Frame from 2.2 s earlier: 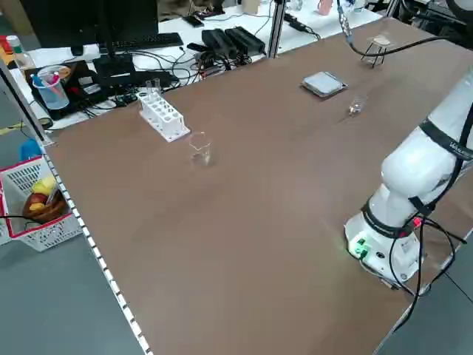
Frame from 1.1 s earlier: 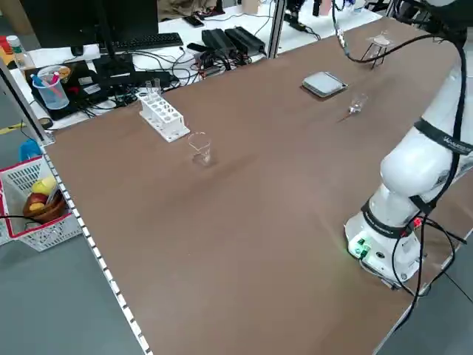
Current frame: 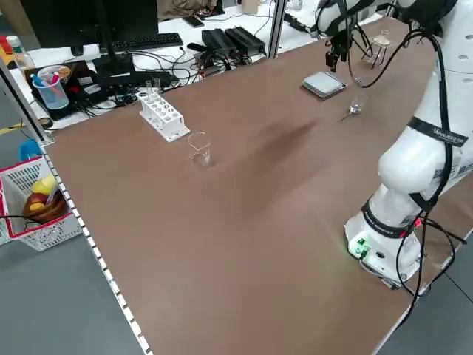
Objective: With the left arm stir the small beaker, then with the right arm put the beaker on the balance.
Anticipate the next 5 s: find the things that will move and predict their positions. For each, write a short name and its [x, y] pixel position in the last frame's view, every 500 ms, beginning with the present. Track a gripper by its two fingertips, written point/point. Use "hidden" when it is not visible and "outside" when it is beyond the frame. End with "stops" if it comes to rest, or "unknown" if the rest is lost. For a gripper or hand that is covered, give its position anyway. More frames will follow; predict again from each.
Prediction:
robot's left gripper: [343, 60]/[333, 70] [351, 75]/[343, 84] [354, 81]/[347, 88] [357, 87]/[350, 94] [357, 90]/[351, 96] [357, 91]/[352, 96] [356, 91]/[352, 95] [357, 89]/[353, 93] stops

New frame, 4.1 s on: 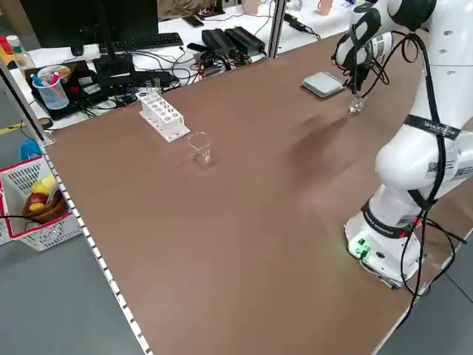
robot's left gripper: [357, 89]/[354, 93] [357, 90]/[354, 92] [359, 90]/[357, 92] [362, 90]/[361, 91] [362, 89]/[361, 90] [362, 88]/[361, 89] [364, 87]/[363, 88] [365, 84]/[364, 85] [371, 84]/[370, 85] [366, 84]/[365, 85] [365, 85]/[365, 86]

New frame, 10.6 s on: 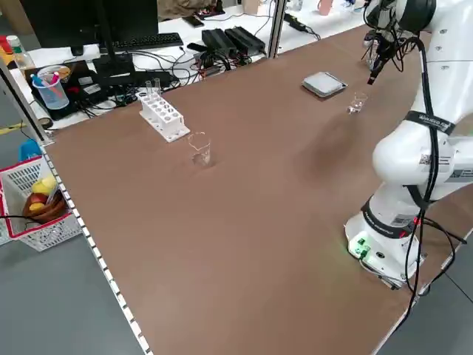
glass stirring rod: [361, 95] [361, 92] [362, 88] [366, 83] [344, 78] [316, 73] [281, 78] [236, 100] [214, 117] [208, 131] [202, 145]
robot's left gripper: [370, 83]/[370, 83] [368, 80]/[367, 81] [369, 75]/[369, 76] [373, 71]/[373, 71] [372, 56]/[371, 57] [333, 47]/[332, 48] [276, 58]/[275, 59] [233, 82]/[232, 82] [205, 107]/[204, 108] [201, 114]/[199, 115] [199, 129]/[197, 130]
robot's right gripper: outside outside outside outside outside outside outside outside outside outside/[399, 1] [377, 15]/[387, 18]

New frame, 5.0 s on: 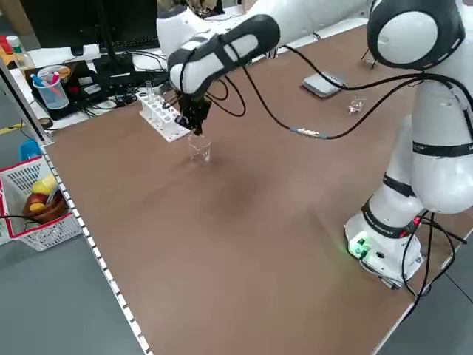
robot's left gripper: [199, 129]/[197, 130] [197, 134]/[195, 135] [197, 135]/[194, 137] [195, 136]/[192, 138] [194, 137]/[189, 140] [195, 111]/[187, 115] [225, 64]/[207, 73] [246, 26]/[225, 32] [267, 4]/[247, 12] outside/[254, 7] outside/[264, 1]
robot's right gripper: [377, 15]/[387, 18] [371, 29]/[384, 35] [372, 41]/[386, 47] [375, 50]/[390, 56] [374, 56]/[390, 62] [373, 68]/[388, 76] [371, 77]/[385, 85] [364, 85]/[378, 93] [358, 88]/[372, 96] [358, 91]/[372, 99] [358, 95]/[372, 102]

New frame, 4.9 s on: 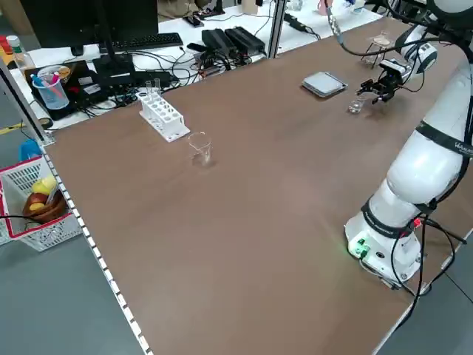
small glass beaker: [358, 104] [358, 104] [357, 104] [357, 103] [355, 100] [350, 88] [345, 75] [339, 71] [333, 71] [331, 73] [328, 74]
robot's right gripper: [358, 94]/[372, 102] [354, 95]/[368, 103] [353, 96]/[367, 104] [352, 98]/[360, 103] [351, 96]/[359, 101] [349, 84]/[356, 89] [342, 67]/[350, 71] [337, 66]/[343, 70] [331, 65]/[337, 70] [327, 68]/[332, 72] [326, 69]/[331, 73]

